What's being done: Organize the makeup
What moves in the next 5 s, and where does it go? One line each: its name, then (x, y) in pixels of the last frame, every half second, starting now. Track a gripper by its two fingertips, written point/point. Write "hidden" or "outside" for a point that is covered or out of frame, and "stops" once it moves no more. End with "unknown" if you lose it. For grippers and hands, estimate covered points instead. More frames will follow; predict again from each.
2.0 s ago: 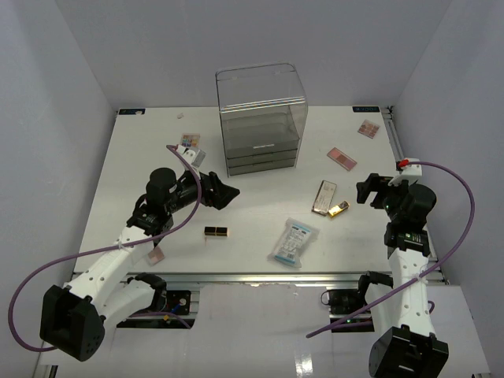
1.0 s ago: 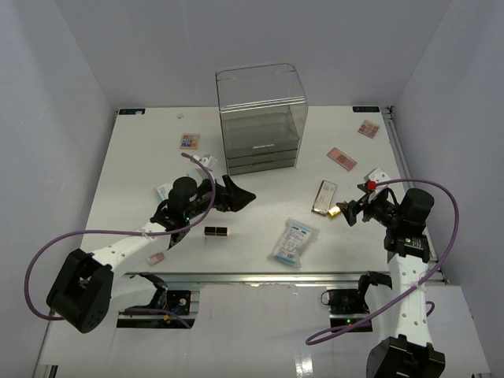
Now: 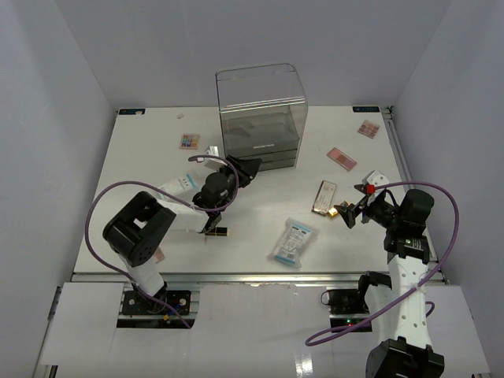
robot's left gripper: (256, 162)/(260, 159) (257, 153)/(261, 148) (254, 152)/(258, 146) (254, 146)/(255, 144) (255, 149)/(256, 148) (257, 154)/(257, 154) (256, 157)/(257, 156) (260, 150)/(260, 149) (261, 147)/(261, 146) (261, 142)/(261, 141) (261, 141)/(261, 140)
robot's right gripper: (335, 204)/(354, 186) (335, 204)/(354, 186) (335, 204)/(354, 186) (334, 204)/(354, 186) (334, 205)/(354, 186) (333, 206)/(353, 188) (333, 206)/(352, 188) (333, 207)/(352, 188) (327, 216)/(342, 194) (319, 242)/(317, 214) (307, 249)/(296, 227)

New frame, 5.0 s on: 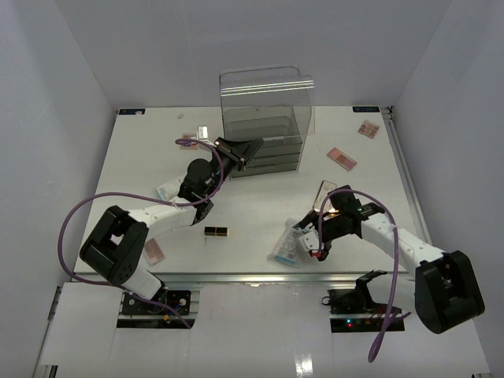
white and blue cotton pad packet: (293, 243) (289, 242) (278, 220) (269, 149) (271, 132) (271, 129) (269, 122) (269, 133) stops
robot's left gripper: (261, 140)/(261, 139) (262, 133)/(262, 132) (262, 133)/(262, 132) (263, 120)/(264, 119) (263, 108)/(263, 108) (263, 105)/(263, 105) (261, 104)/(261, 104) (262, 103)/(262, 103) (263, 104)/(263, 104) (262, 113)/(262, 113) (262, 120)/(262, 120)
robot's right gripper: (305, 247)/(294, 227) (295, 237)/(294, 235) (287, 214)/(287, 213) (283, 148)/(284, 148) (281, 138)/(281, 137) (278, 134)/(279, 134) (272, 127)/(278, 120) (272, 149)/(285, 130) (281, 175)/(286, 151) (290, 143)/(301, 119) (293, 132)/(306, 108)

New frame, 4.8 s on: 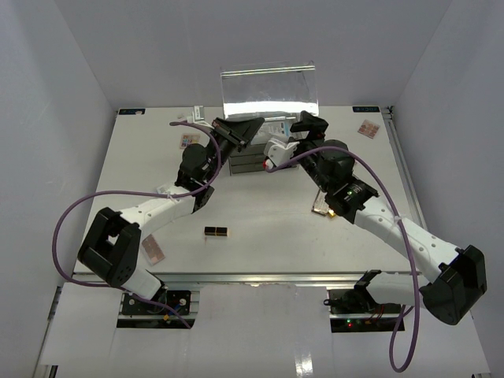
white and blue cotton pad packet: (178, 187) (178, 187) (178, 187) (178, 187) (178, 187) (178, 187) (184, 187) (182, 187) (180, 186) (194, 184) (237, 189)
robot's left gripper: (262, 118)/(262, 118) (262, 122)/(262, 122) (262, 122)/(262, 122) (262, 122)/(262, 122) (262, 125)/(263, 121) (226, 169)/(235, 160) (179, 191)/(186, 170) (170, 204)/(175, 182) (170, 191)/(171, 187) (184, 184)/(185, 181) (233, 192)/(234, 190)
robot's right gripper: (290, 137)/(302, 112) (298, 124)/(314, 99) (282, 168)/(283, 139) (283, 155)/(288, 129) (285, 135)/(296, 110) (286, 133)/(298, 108) (287, 137)/(299, 111) stops

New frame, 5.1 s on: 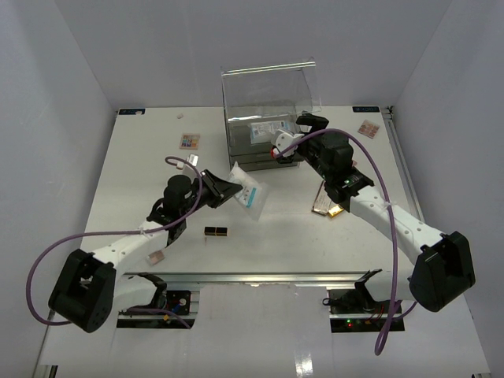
white and blue cotton pad packet: (247, 191) (263, 171) (264, 155) (265, 140) (265, 129) stops
robot's left gripper: (240, 188)/(241, 186) (256, 170)/(258, 168) (257, 161)/(258, 159) (257, 140)/(258, 138) (256, 134)/(258, 131) (258, 125)/(260, 119) (261, 140)/(267, 128) (251, 190)/(257, 180) (221, 183)/(238, 182) (246, 193)/(259, 192) (261, 184)/(266, 177)
robot's right gripper: (289, 137)/(303, 112) (289, 138)/(303, 113) (290, 140)/(304, 115) (290, 141)/(304, 116) (290, 142)/(305, 117) (290, 143)/(305, 118) (292, 143)/(307, 118) (293, 146)/(308, 121) (302, 200)/(311, 174) (322, 193)/(334, 174) (327, 191)/(341, 172)

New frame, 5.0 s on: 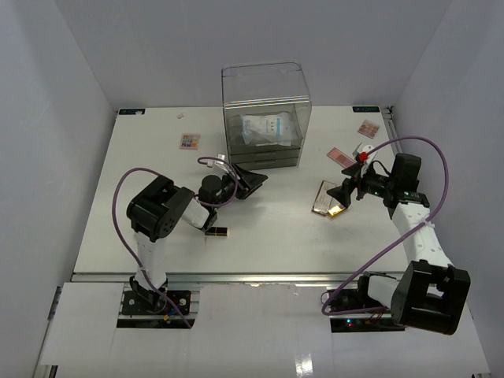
clear organizer drawer: (265, 158) (265, 158) (265, 158) (265, 158) (265, 158) (265, 158) (265, 159) (265, 160) (266, 171) (267, 175) (267, 175)
robot's left gripper: (261, 182)/(267, 176) (264, 164)/(267, 157) (264, 162)/(267, 156) (266, 153)/(267, 151) (266, 156)/(268, 150) (263, 161)/(266, 156) (266, 154)/(267, 152) (267, 157)/(268, 156) (271, 180)/(271, 179) (271, 190)/(273, 185) (267, 204)/(269, 196)

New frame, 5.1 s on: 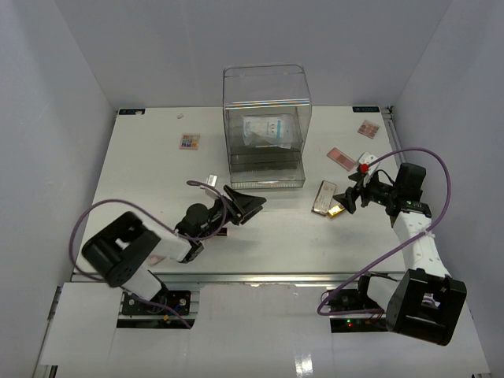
gold lipstick: (339, 209) (339, 209) (339, 209) (339, 209) (339, 212) (339, 218) (339, 220) (339, 220) (338, 219) (327, 201) (291, 170)
robot's left gripper: (262, 206)/(265, 199) (227, 175)/(247, 185) (221, 191)/(243, 206) (219, 190)/(240, 205) (218, 190)/(240, 205) (218, 191)/(239, 206) (218, 191)/(239, 206) stops
robot's right gripper: (334, 195)/(348, 177) (330, 207)/(340, 184) (335, 226)/(332, 200) (336, 224)/(332, 200) (338, 222)/(336, 206) (339, 220)/(338, 213) (328, 221)/(326, 200) (336, 232)/(335, 210) (334, 226)/(334, 220) (314, 202)/(314, 195) (277, 169)/(278, 162)

